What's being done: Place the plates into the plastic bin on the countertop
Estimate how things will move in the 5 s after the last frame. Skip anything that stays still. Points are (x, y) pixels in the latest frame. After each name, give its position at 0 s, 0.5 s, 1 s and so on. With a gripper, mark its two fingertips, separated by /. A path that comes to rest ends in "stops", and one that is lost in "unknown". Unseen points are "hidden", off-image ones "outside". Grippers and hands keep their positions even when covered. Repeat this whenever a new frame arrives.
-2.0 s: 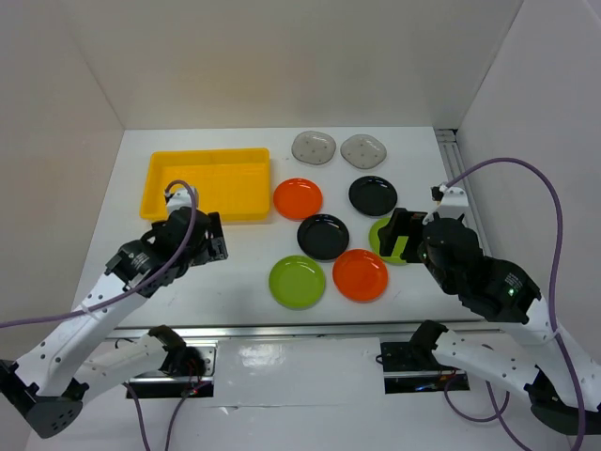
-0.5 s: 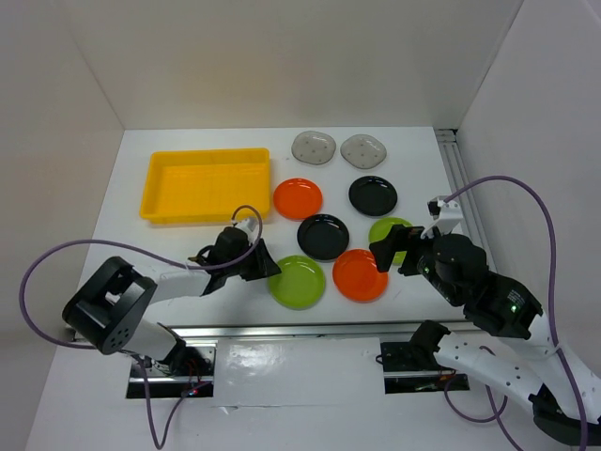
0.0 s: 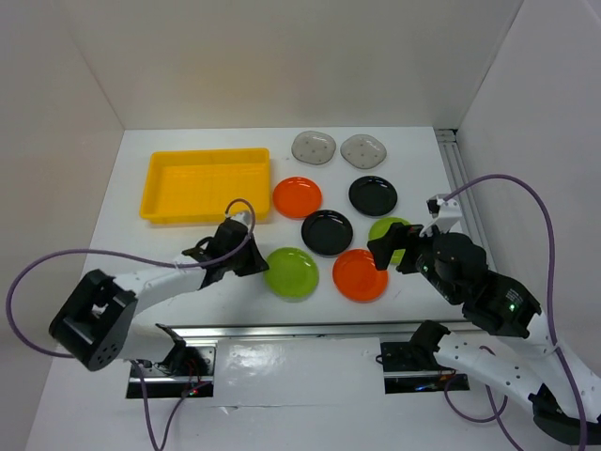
green plate: (291, 272) (238, 200) (211, 187) (222, 178) stops
orange plate: (360, 275) (360, 275) (360, 275) (360, 275) (360, 275) (360, 275) (360, 277) (358, 277) (328, 248) (247, 186) (221, 168)
robot's left gripper: (265, 265)/(266, 265) (210, 207)/(210, 206) (190, 197)/(190, 196) (196, 191)/(204, 179) (250, 168)/(273, 154) (303, 267)/(327, 268) (329, 274)/(345, 274) (332, 276)/(335, 276) (298, 227)/(301, 226) (192, 168)/(193, 165) (199, 177)/(201, 174)
robot's right gripper: (367, 240)/(400, 238) (355, 237)/(388, 233) (335, 245)/(365, 239) (324, 247)/(353, 241) (344, 225)/(376, 222) (383, 222)/(414, 222) (379, 227)/(411, 226) (376, 230)/(407, 230) (376, 231)/(407, 231) (369, 234)/(399, 232) (370, 236)/(400, 233)

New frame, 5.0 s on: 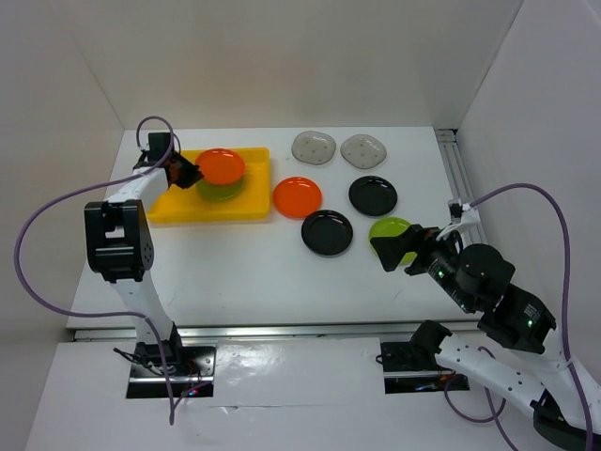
orange plate: (221, 166) (222, 177) (220, 179) (220, 179) (220, 179) (220, 179) (220, 179) (220, 179) (220, 179) hidden hidden
black plate: (327, 232) (327, 232) (327, 232) (327, 232) (328, 232) (329, 227) (298, 192) (220, 157) (217, 172) (219, 177) (219, 178)
robot's left gripper: (199, 177)/(200, 174) (193, 188)/(205, 170) (264, 199)/(288, 185) (283, 255)/(309, 245) (297, 232)/(314, 223) (305, 232)/(305, 232) (262, 185)/(262, 185) (200, 164)/(200, 164) (194, 181)/(194, 180) (188, 189)/(204, 165) (283, 249)/(309, 241)
robot's right gripper: (370, 236)/(400, 233) (368, 235)/(398, 233) (364, 236)/(394, 233) (369, 238)/(398, 235) (353, 248)/(384, 247) (350, 245)/(381, 244) (349, 244)/(380, 242) (327, 244)/(356, 241) (322, 250)/(351, 247) (322, 250)/(350, 246) (353, 218)/(384, 220)

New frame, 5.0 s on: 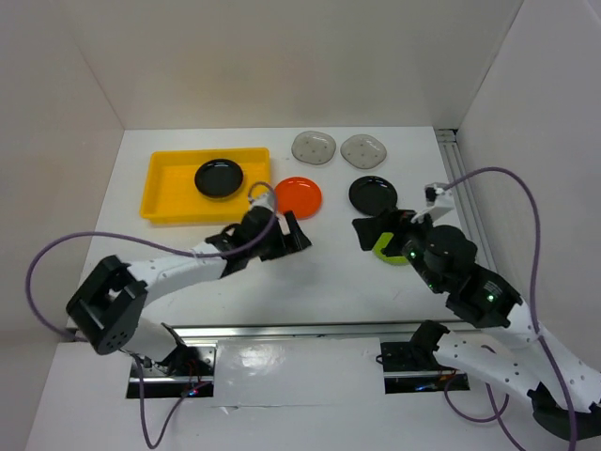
green plate: (394, 241) (394, 241) (394, 241) (377, 229) (301, 174) (224, 153) (217, 171) (218, 177) stops
robot's left gripper: (284, 249)/(309, 242) (351, 250)/(374, 246) (365, 239)/(371, 237) (362, 238)/(364, 237) (264, 175)/(266, 174) (203, 162)/(204, 160) (190, 185)/(193, 181) (189, 189)/(206, 169) (301, 191)/(327, 180) (343, 215)/(365, 204) (352, 208)/(365, 199)
robot's right gripper: (353, 218)/(384, 220) (383, 218)/(414, 222) (382, 224)/(414, 227) (381, 225)/(413, 228) (370, 227)/(402, 229) (358, 229)/(390, 229) (358, 230)/(389, 230) (356, 228)/(386, 228) (377, 217)/(408, 221) (386, 223)/(417, 227) (384, 226)/(414, 228)

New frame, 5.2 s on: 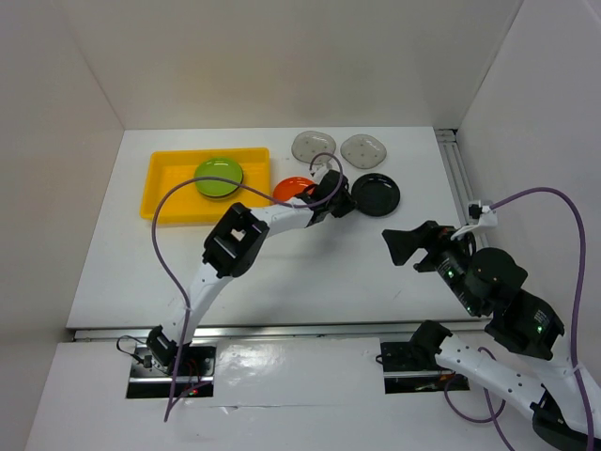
black plate: (376, 195) (371, 195) (305, 176) (216, 158) (214, 172) (219, 177) stops
orange plate: (297, 197) (297, 197) (297, 197) (297, 197) (297, 197) (297, 197) (297, 197) (311, 195) (314, 203) (274, 188) (225, 160)
robot's left gripper: (354, 207)/(357, 204) (353, 206)/(355, 205) (311, 176)/(313, 174) (188, 176)/(190, 174) (192, 186)/(197, 179) (183, 187)/(198, 163) (175, 175)/(194, 149) (226, 193)/(249, 178) (274, 210)/(296, 205) (283, 202)/(284, 202) (193, 161)/(193, 161)
robot's right gripper: (382, 228)/(412, 229) (382, 232)/(411, 231) (379, 233)/(408, 233) (339, 231)/(370, 233) (337, 223)/(363, 232) (312, 206)/(335, 213) (314, 194)/(321, 197) (354, 207)/(354, 207) (336, 203)/(336, 203) (324, 202)/(344, 207) (333, 240)/(356, 247)

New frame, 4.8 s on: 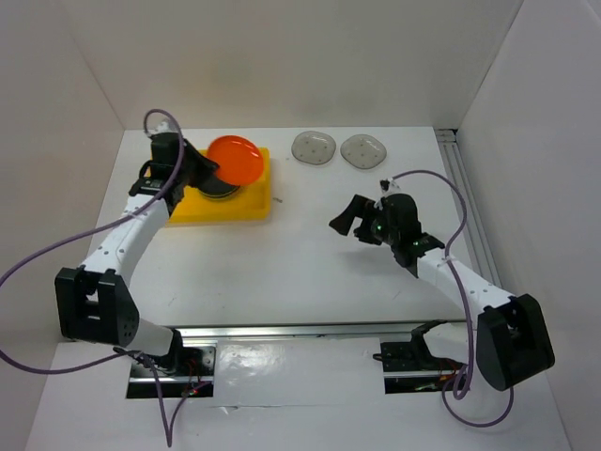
orange plate: (235, 160) (210, 162) (218, 175) stops
clear grey plate: (363, 151) (363, 151) (363, 151) (363, 151) (364, 153) (370, 173) (360, 181) (349, 188) (338, 195) (325, 195) (238, 150)
robot's left gripper: (216, 165)/(216, 165) (192, 166)/(192, 166) (184, 165)/(203, 144) (240, 178)/(267, 165) (221, 188)/(254, 178) (243, 198)/(277, 194) (281, 206)/(309, 203) (284, 203)/(310, 200) (290, 201)/(315, 200) (303, 192)/(304, 192) (225, 157)/(226, 157)
robot's right gripper: (331, 222)/(354, 229) (333, 237)/(356, 244) (343, 222)/(367, 233) (378, 175)/(395, 192) (377, 152)/(382, 157) (391, 180)/(391, 180) (358, 182)/(358, 182) (364, 181)/(364, 181) (363, 189)/(363, 189) (345, 192)/(356, 194) (342, 222)/(366, 230)

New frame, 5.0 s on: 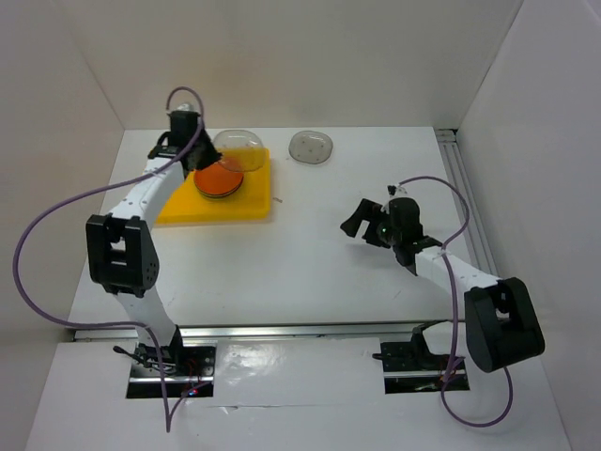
clear grey plate: (239, 150) (210, 161) (218, 175) stops
clear grey plate: (311, 147) (311, 147) (311, 147) (311, 147) (316, 155) (312, 168) (304, 181) (301, 180) (274, 165) (210, 141) (220, 161)
robot's left gripper: (218, 157)/(218, 157) (191, 169)/(191, 169) (186, 180)/(206, 161) (195, 147)/(224, 131) (173, 155)/(204, 138) (230, 150)/(261, 145) (263, 171)/(290, 170) (279, 168)/(281, 168) (244, 157)/(244, 157) (187, 142)/(187, 142) (196, 159)/(196, 159)
robot's right gripper: (342, 225)/(365, 233) (335, 230)/(358, 237) (332, 222)/(356, 229) (319, 159)/(337, 168) (327, 155)/(327, 155) (345, 184)/(345, 184) (326, 184)/(326, 184) (327, 184)/(327, 184) (319, 204)/(346, 213) (321, 244)/(348, 250) (317, 247)/(344, 252)

